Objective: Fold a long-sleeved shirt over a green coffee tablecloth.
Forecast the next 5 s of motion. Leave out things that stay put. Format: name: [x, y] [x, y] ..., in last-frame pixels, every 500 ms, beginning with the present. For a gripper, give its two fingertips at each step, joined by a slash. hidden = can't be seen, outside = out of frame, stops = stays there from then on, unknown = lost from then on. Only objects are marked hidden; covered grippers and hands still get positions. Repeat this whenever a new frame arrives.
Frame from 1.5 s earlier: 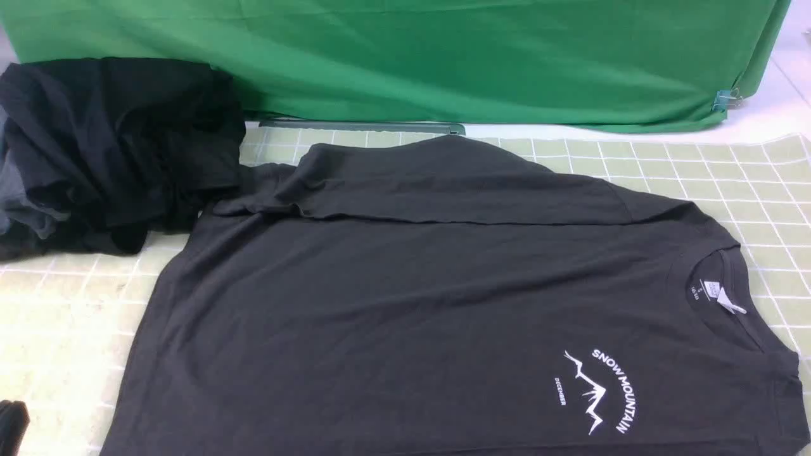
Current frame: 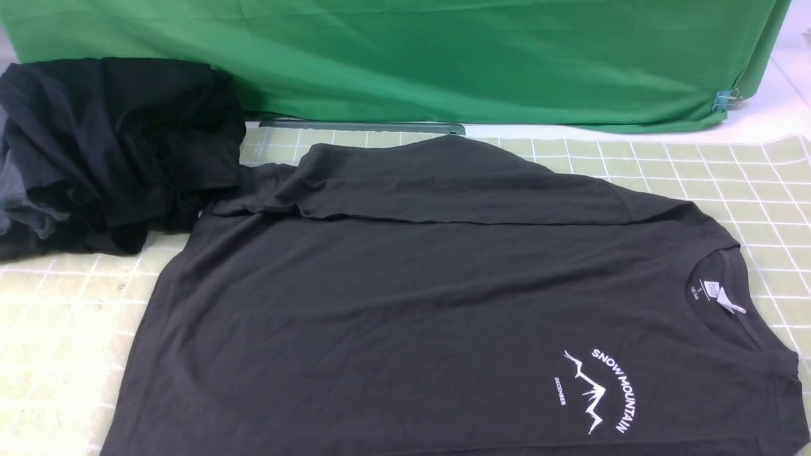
dark long-sleeved shirt: [450, 324] [450, 324] [450, 324] [450, 324] [450, 324] [438, 314] [438, 314] [438, 314] [449, 322] [466, 334] [466, 334]
robot's left gripper: outside [124, 441]/[125, 441] outside outside [194, 356]/[197, 356] [176, 225]/[178, 225] [183, 241]/[185, 241] [189, 248]/[192, 248] [195, 270]/[197, 270] [201, 285]/[204, 285] [205, 273]/[218, 272]
robot's right gripper: outside outside [785, 324]/[786, 323] [741, 329]/[743, 328] [741, 331]/[743, 331] [727, 440]/[734, 435] outside outside/[573, 436] outside outside outside

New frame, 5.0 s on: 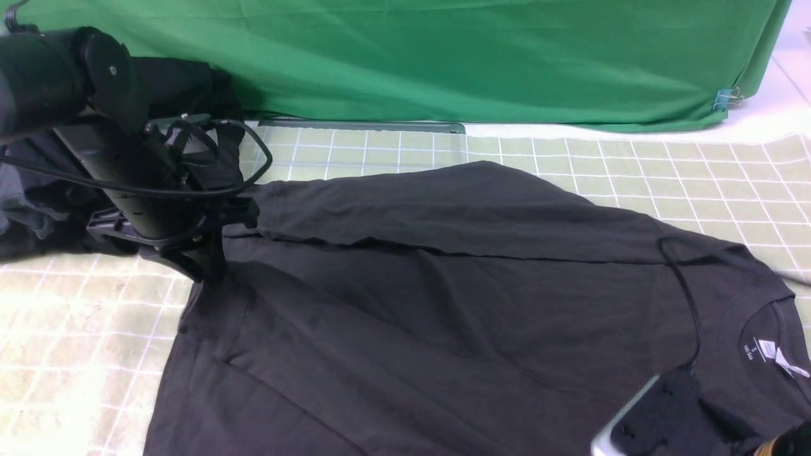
robot's left gripper: [205, 273]/[218, 272] [173, 278]/[200, 277] [182, 360]/[182, 360] [175, 340]/[176, 340] [198, 250]/[199, 250] [206, 213]/[237, 211] [226, 232]/[245, 230] [243, 220]/[244, 220] [248, 212]/[249, 212] [190, 357]/[191, 357] [194, 412]/[200, 411]
robot's right gripper: outside outside outside outside outside outside outside outside [680, 423]/[706, 402] [704, 382]/[731, 365] [699, 377]/[727, 360]

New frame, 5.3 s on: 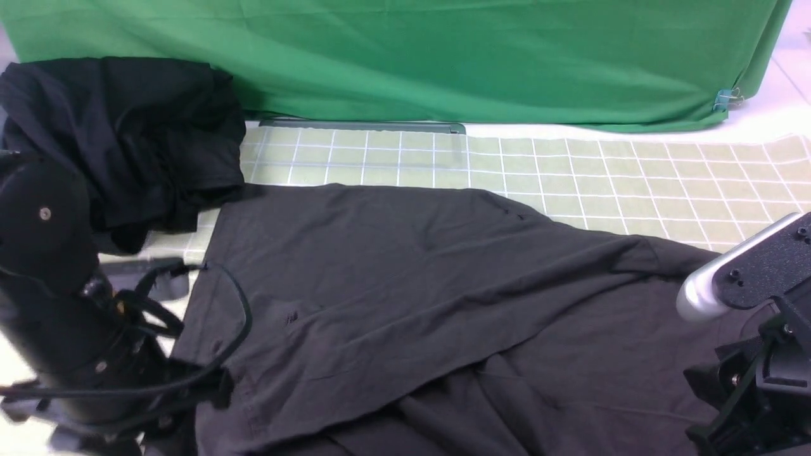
dark long-sleeved shirt: [463, 345] [463, 345] [463, 345] [458, 336] [453, 327] [454, 304] [461, 271] stops
robot's left gripper: outside outside outside outside outside [131, 193]/[134, 193] [201, 161]/[203, 160] [168, 113]/[205, 110] [279, 199]/[279, 199] [278, 318]/[278, 318] [278, 318]/[278, 318]
robot's right gripper: [699, 376]/[726, 360] [693, 372]/[721, 356] outside outside outside [614, 246]/[618, 243] [551, 189]/[558, 185] [569, 142]/[591, 128] [789, 244]/[796, 244] [710, 277]/[740, 275] [738, 245]/[739, 245]

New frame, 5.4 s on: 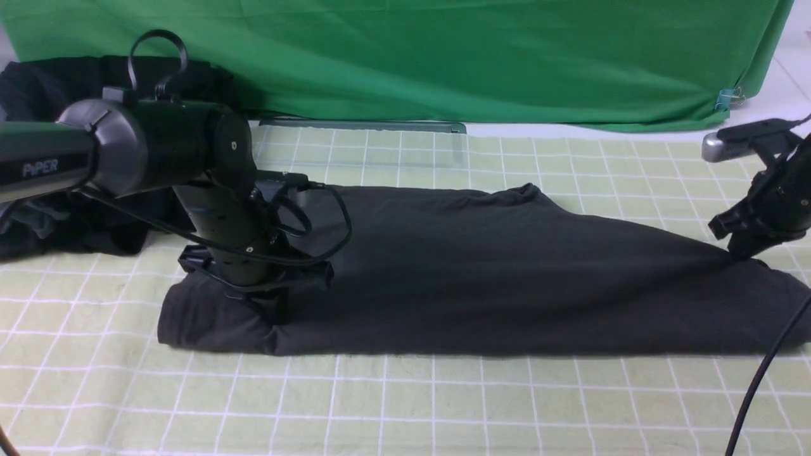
dark long-sleeved shirt: [461, 275] [461, 275] [461, 275] [459, 272] [454, 267] [456, 270] [458, 270] [464, 267] [465, 266] [465, 266] [501, 267]
robot's left gripper: [278, 316]/[278, 316] [222, 166]/[222, 165] [216, 189]/[251, 190] [230, 173]/[231, 174] [225, 154]/[235, 155] [189, 132]/[225, 132] [276, 276]/[276, 276] [276, 275]/[276, 275] [271, 250]/[271, 250] [258, 203]/[258, 203] [243, 213]/[243, 213]
robot's right gripper: [735, 254]/[739, 253] [773, 178]/[805, 175] [779, 183]/[805, 182] [768, 184]/[794, 182] [757, 189]/[784, 186] [802, 225]/outside [766, 288]/[777, 290] [783, 252]/[787, 253] [780, 229]/outside [740, 287]/[793, 295] [768, 291]/[773, 292]

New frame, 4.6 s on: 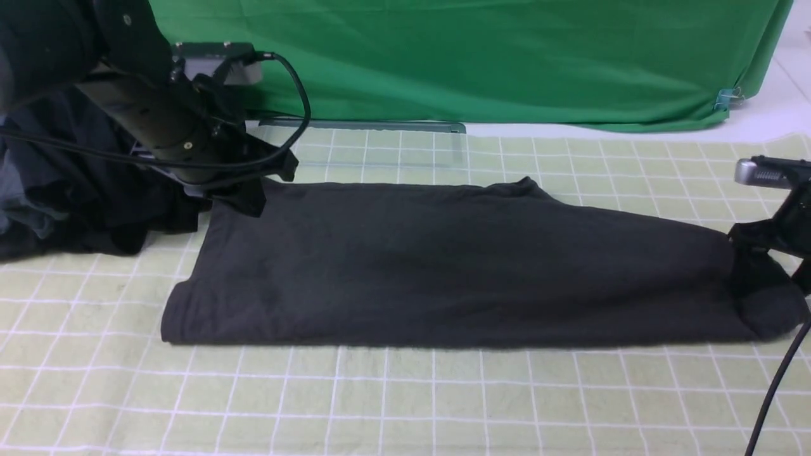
dark long-sleeved shirt: [465, 266] [509, 267] [539, 260] [479, 263] [419, 267] [416, 267] [413, 266] [414, 266] [411, 266] stops
robot's left gripper: [257, 205]/[257, 205] [231, 203]/[231, 203] [216, 185]/[216, 185] [182, 180]/[182, 180] [152, 178]/[152, 178] [177, 177]/[177, 177] [252, 213]/[276, 210] [262, 277]/[291, 274] [256, 247]/[258, 247] [211, 230]/[250, 237] [307, 228]/[314, 228]
robot's right gripper: [734, 292]/[785, 299] [807, 278]/outside outside [530, 133]/[536, 134] [330, 195]/[336, 196] [295, 203]/[340, 204] [563, 178]/[563, 178] [563, 200]/[563, 200] [553, 204]/[553, 204] [526, 240]/[530, 238] [500, 262]/[507, 259]

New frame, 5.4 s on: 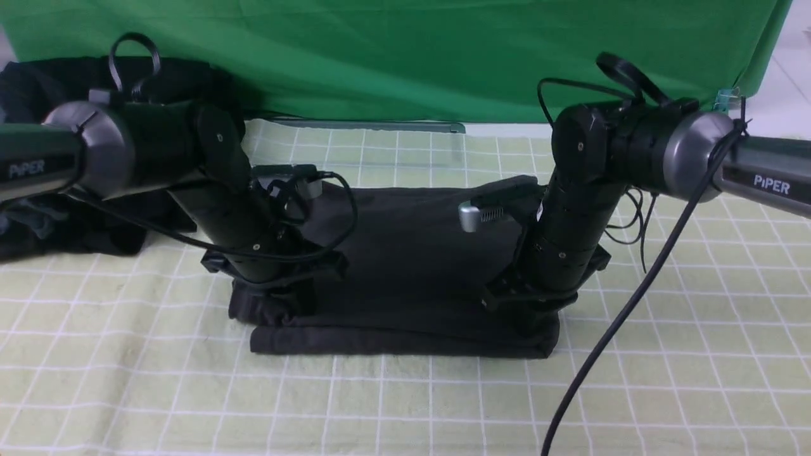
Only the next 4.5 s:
robot's left gripper: [309, 310]/[309, 310] [316, 184]/[316, 184] [319, 219]/[319, 219] [281, 112]/[282, 112] [138, 178]/[139, 178] [71, 332]/[72, 332] [53, 323]/[54, 324] [32, 325]/[34, 325] outside [26, 420]/[27, 420]
robot's right gripper: [523, 332]/[524, 331] [542, 258]/[542, 258] [553, 227]/[553, 227] [576, 235]/[577, 235] [804, 20]/[805, 20] outside outside outside outside outside

